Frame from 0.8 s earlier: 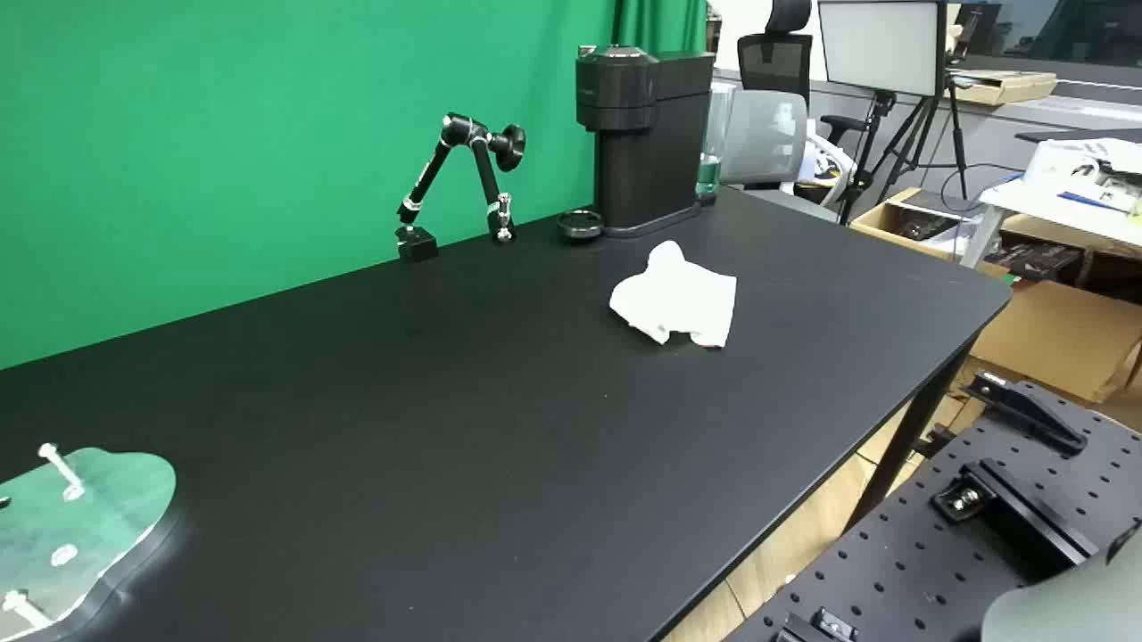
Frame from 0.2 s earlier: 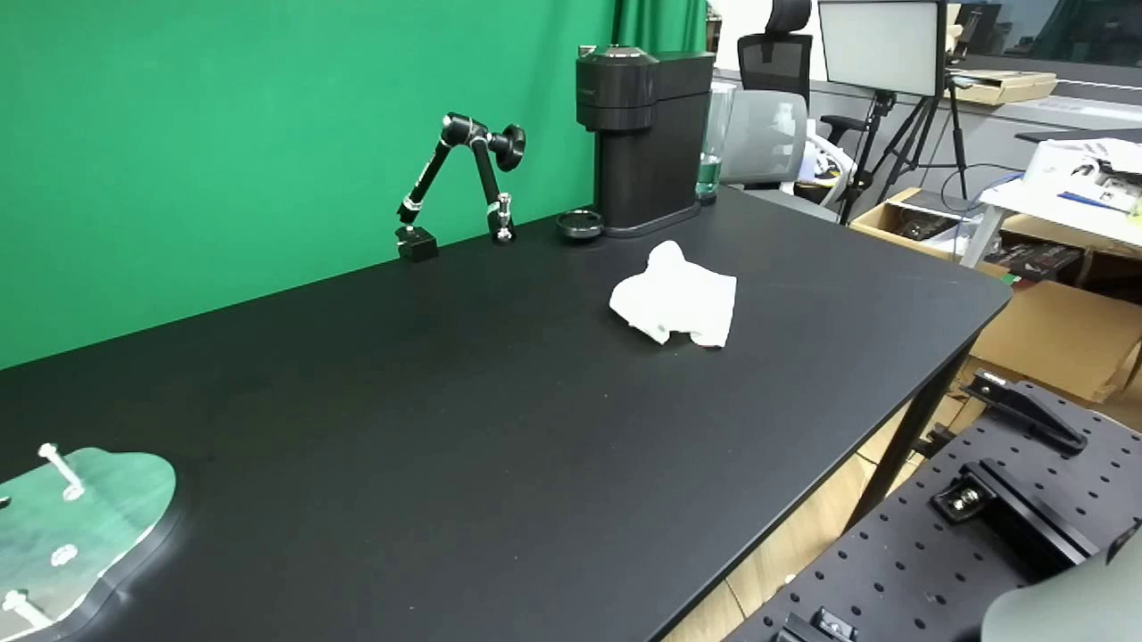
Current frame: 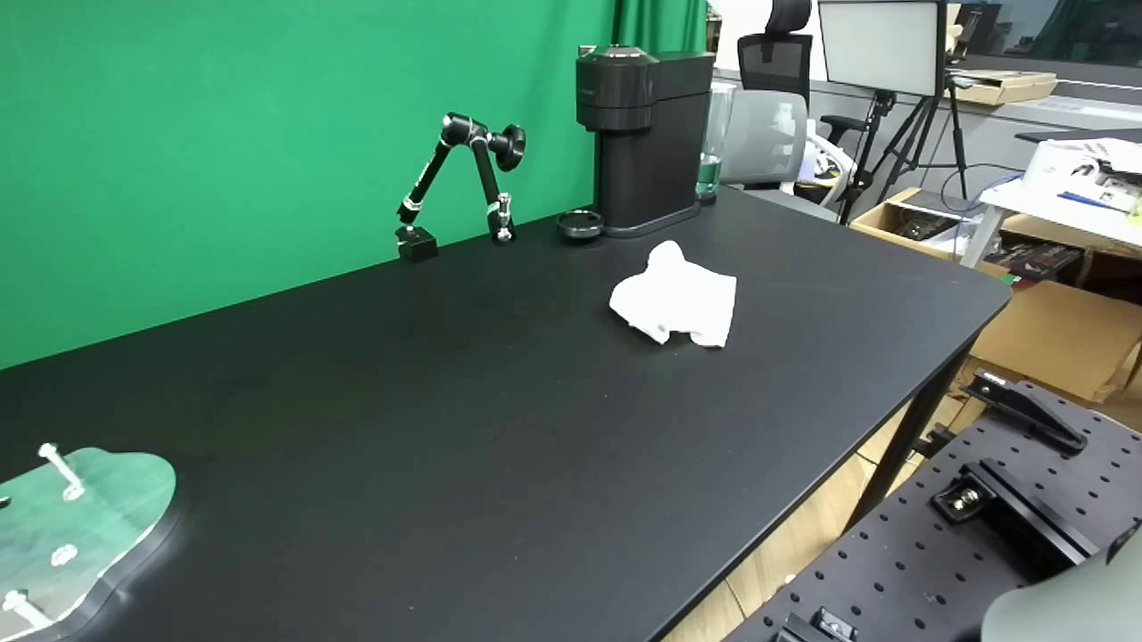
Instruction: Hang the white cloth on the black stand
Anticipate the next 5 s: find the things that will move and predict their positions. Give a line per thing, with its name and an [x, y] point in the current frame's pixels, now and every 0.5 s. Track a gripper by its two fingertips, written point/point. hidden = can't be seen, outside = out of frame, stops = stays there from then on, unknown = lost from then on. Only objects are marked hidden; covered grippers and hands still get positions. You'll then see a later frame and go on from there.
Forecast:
gripper: outside [601, 9]/[503, 30] [675, 105]/[611, 125] [708, 120]/[663, 141] [706, 151]/[660, 175] [713, 210]/[667, 235] [707, 233]/[660, 256] [677, 255]/[633, 277] [644, 276]/[619, 288] [636, 274]/[635, 274] [647, 221]/[647, 221]

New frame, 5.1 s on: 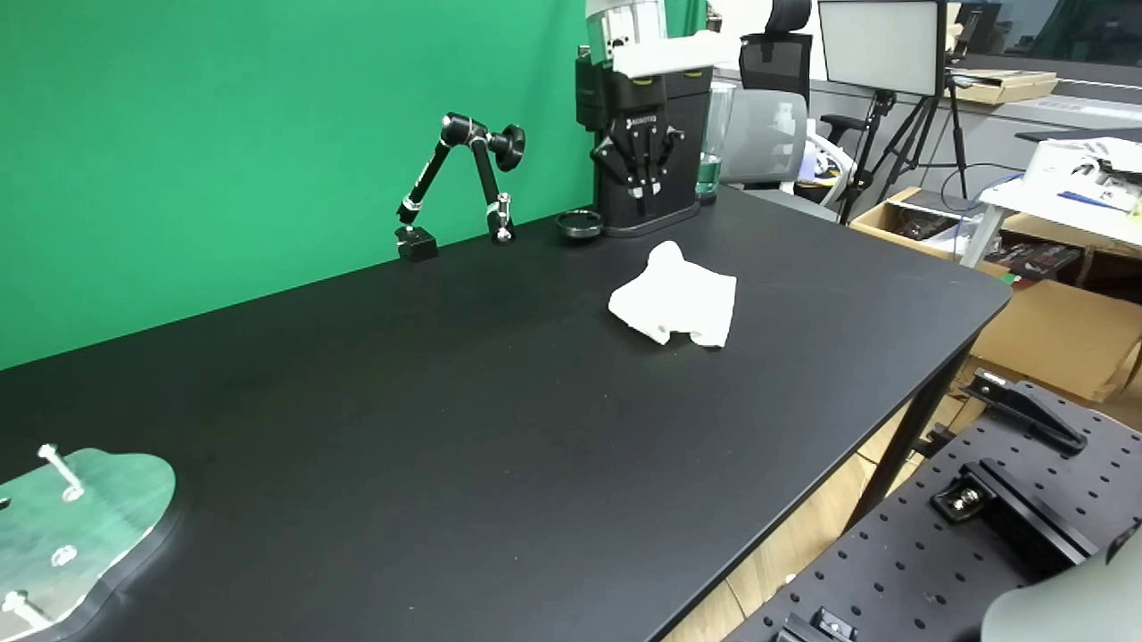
white cloth: [674, 298] [674, 298] [674, 298] [674, 298] [674, 298] [676, 299] [675, 299] [665, 276] [611, 233] [547, 205] [506, 210]
gripper: [647, 212]/[647, 212] [643, 167]/[640, 167] [647, 214]/[643, 215] [671, 258]/[639, 268] [679, 264]/[629, 281] [678, 282]/[643, 294] [661, 290]/[652, 292] [646, 240]/[645, 241] [592, 161]/[590, 161] [515, 129]/[513, 129] [455, 154]/[452, 154]

